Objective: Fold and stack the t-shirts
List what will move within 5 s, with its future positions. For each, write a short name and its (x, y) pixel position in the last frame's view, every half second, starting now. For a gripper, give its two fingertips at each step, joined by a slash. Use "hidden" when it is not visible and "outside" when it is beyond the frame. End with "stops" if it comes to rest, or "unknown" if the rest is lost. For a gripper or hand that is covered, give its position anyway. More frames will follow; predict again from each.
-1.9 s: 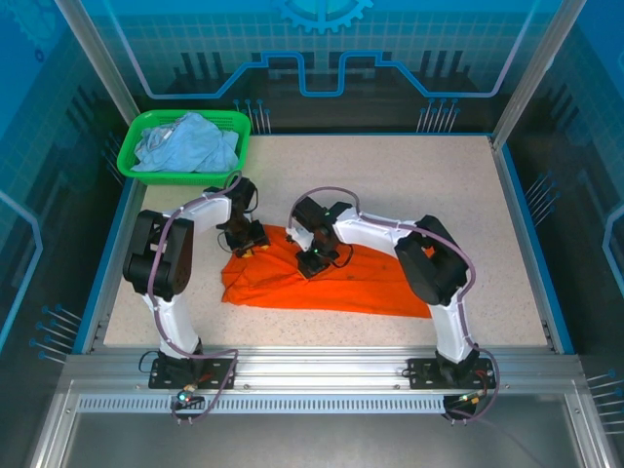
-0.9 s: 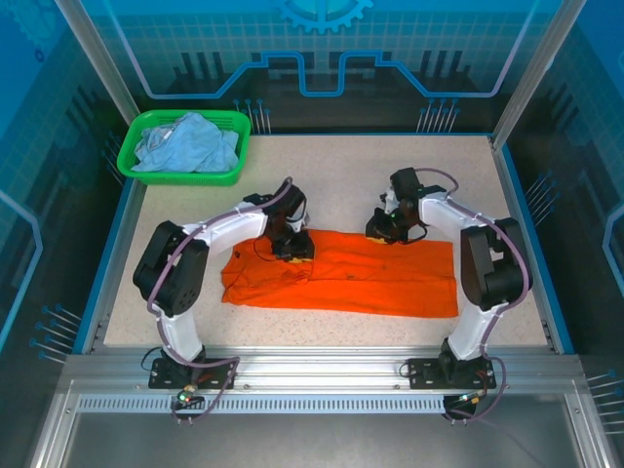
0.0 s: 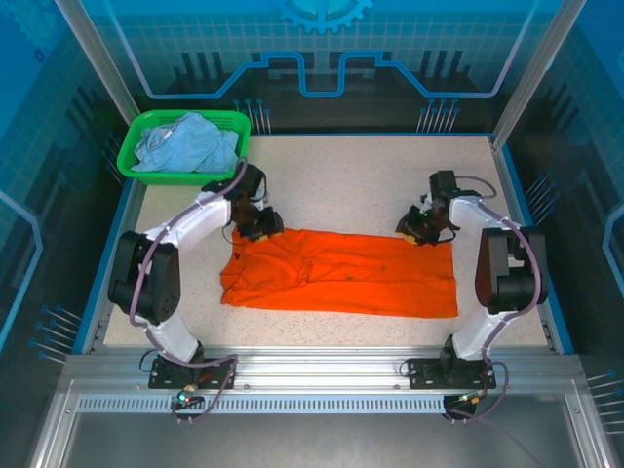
orange t-shirt: (340, 273) (332, 268) (332, 268) (344, 265) (356, 261) (358, 255) (356, 254) (364, 252) (349, 246) (335, 242) (335, 242)
robot's left gripper: (261, 229)/(272, 228) (235, 228)/(247, 227) (226, 216)/(251, 211) (256, 229)/(267, 228) (301, 192)/(314, 191) (303, 168)/(327, 164) (266, 200)/(281, 197) (289, 186)/(303, 184) (298, 164)/(315, 157) (274, 134)/(292, 126) (292, 203)/(306, 202)
robot's right gripper: (401, 232)/(407, 237) (431, 244)/(438, 252) (432, 226)/(442, 240) (392, 251)/(405, 259) (394, 273)/(407, 282) (394, 266)/(409, 278) (367, 282)/(381, 285) (356, 294)/(369, 299) (307, 275)/(321, 283) (304, 244)/(320, 253) (349, 200)/(357, 205)

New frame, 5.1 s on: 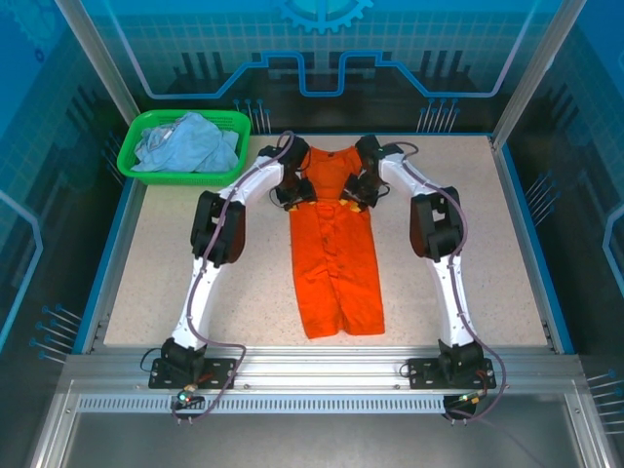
orange t-shirt: (335, 242) (329, 234) (329, 235) (329, 235) (329, 235) (329, 235) (329, 235) (327, 240) (327, 235) (327, 223) (326, 212)
robot's left gripper: (290, 200)/(304, 198) (288, 185)/(309, 183) (275, 223)/(295, 219) (268, 319)/(285, 318) (277, 317)/(292, 315) (281, 313)/(293, 310) (281, 312)/(289, 311) (281, 310)/(281, 310) (271, 331)/(272, 331) (277, 261)/(278, 261) (282, 213)/(282, 213)
robot's right gripper: (344, 202)/(352, 207) (337, 187)/(350, 197) (356, 235)/(374, 247) (366, 304)/(383, 310) (363, 314)/(378, 319) (363, 315)/(377, 320) (368, 320)/(373, 322) (369, 319)/(370, 319) (372, 335)/(373, 335) (368, 263)/(369, 263) (365, 219)/(365, 219)

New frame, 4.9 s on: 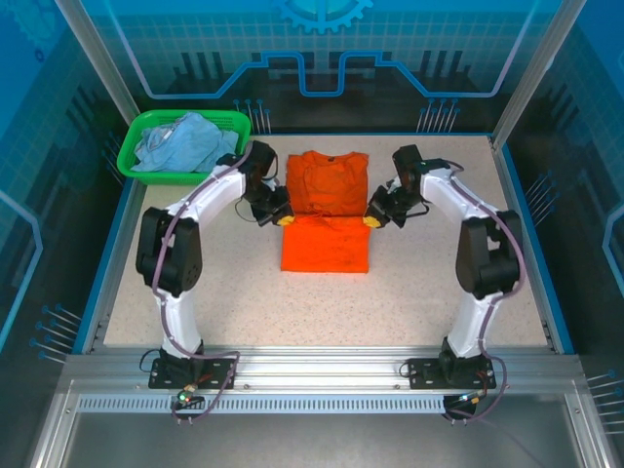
orange t-shirt: (327, 213) (325, 212) (324, 214) (324, 219) (320, 235) (318, 241) stops
robot's left gripper: (283, 216)/(283, 216) (271, 204)/(288, 198) (293, 220)/(298, 219) (291, 260)/(294, 259) (266, 300)/(273, 299) (286, 251)/(293, 250) (280, 230)/(287, 229) (249, 201)/(274, 197) (261, 310)/(276, 304) (269, 303)/(280, 297) (271, 306)/(278, 302)
robot's right gripper: (367, 221)/(367, 221) (366, 207)/(374, 218) (349, 241)/(350, 242) (341, 265)/(342, 265) (346, 297)/(347, 298) (338, 252)/(340, 253) (346, 239)/(348, 241) (361, 233)/(374, 244) (360, 296)/(374, 302) (358, 291)/(369, 295) (360, 293)/(367, 296)

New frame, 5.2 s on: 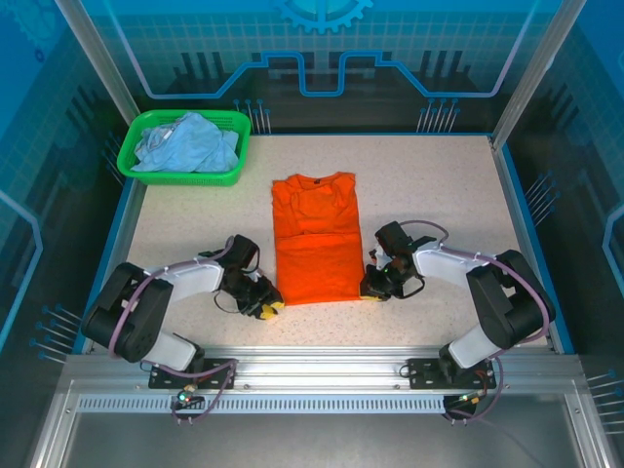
orange t-shirt: (318, 240) (318, 240) (318, 240) (316, 242) (311, 249) (313, 246) (314, 244) (313, 241) (312, 238) (314, 245) (319, 263)
robot's left gripper: (270, 306)/(277, 303) (271, 304)/(278, 301) (273, 293)/(278, 291) (273, 295)/(273, 295) (264, 316)/(265, 316) (263, 317)/(263, 317) (269, 247)/(270, 247) (260, 211)/(261, 210) (234, 190)/(247, 181) (284, 251)/(291, 248) (267, 286)/(278, 284)
robot's right gripper: (362, 294)/(366, 295) (363, 294)/(365, 295) (363, 295)/(364, 295) (364, 295)/(364, 295) (360, 312)/(361, 312) (364, 313)/(365, 313) (359, 229)/(360, 230) (343, 186)/(344, 186) (362, 180)/(371, 190) (334, 241)/(334, 241) (341, 285)/(345, 287)

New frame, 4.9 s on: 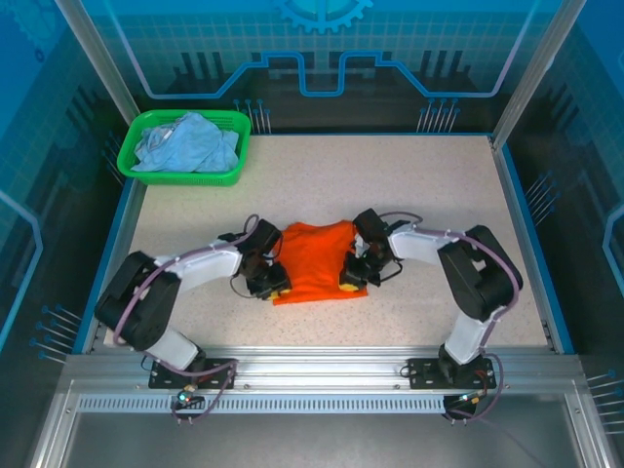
orange t-shirt: (319, 262) (318, 264) (319, 264) (321, 262) (324, 262) (329, 264) (337, 257) (380, 224) (422, 190) (433, 187) (444, 184)
robot's left gripper: (273, 285)/(281, 283) (274, 233)/(285, 231) (275, 223)/(286, 221) (293, 222)/(307, 221) (262, 285)/(289, 283) (225, 226)/(261, 216) (206, 268)/(243, 264) (204, 256)/(241, 249) (206, 257)/(242, 247) (210, 248)/(246, 239) (209, 245)/(245, 237)
robot's right gripper: (341, 285)/(342, 285) (326, 229)/(332, 233) (341, 224)/(347, 229) (339, 240)/(346, 245) (353, 265)/(366, 272) (311, 243)/(338, 246) (325, 257)/(351, 257) (392, 203)/(417, 208) (424, 179)/(451, 189) (396, 190)/(421, 199) (416, 197)/(439, 206)

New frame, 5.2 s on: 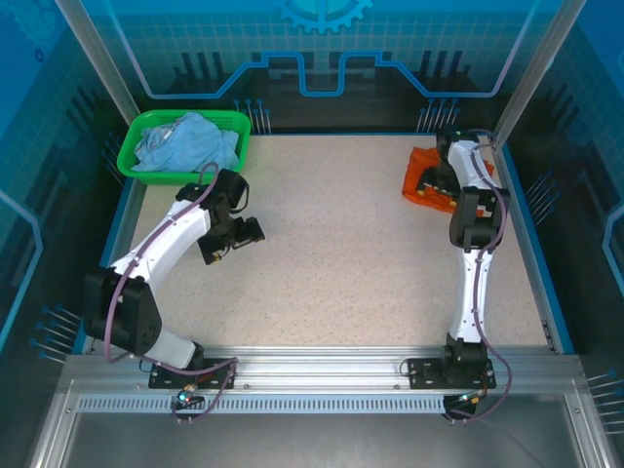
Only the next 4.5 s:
orange t-shirt: (449, 182) (451, 183) (453, 183) (455, 186) (457, 188) (458, 187) (460, 183) (464, 178) stops
robot's left gripper: (210, 246)/(246, 238) (209, 246)/(245, 239) (209, 246)/(245, 239) (210, 247)/(246, 240) (212, 247)/(248, 241) (201, 250)/(239, 241) (178, 269)/(217, 256) (169, 267)/(207, 249) (144, 219)/(186, 201) (134, 232)/(170, 213)
robot's right gripper: (427, 193)/(451, 202) (425, 183)/(449, 190) (411, 178)/(426, 184) (414, 202)/(429, 205) (424, 202)/(443, 207) (412, 188)/(431, 197) (430, 196)/(443, 209) (426, 180)/(441, 196) (408, 149)/(436, 167) (429, 219)/(465, 229)

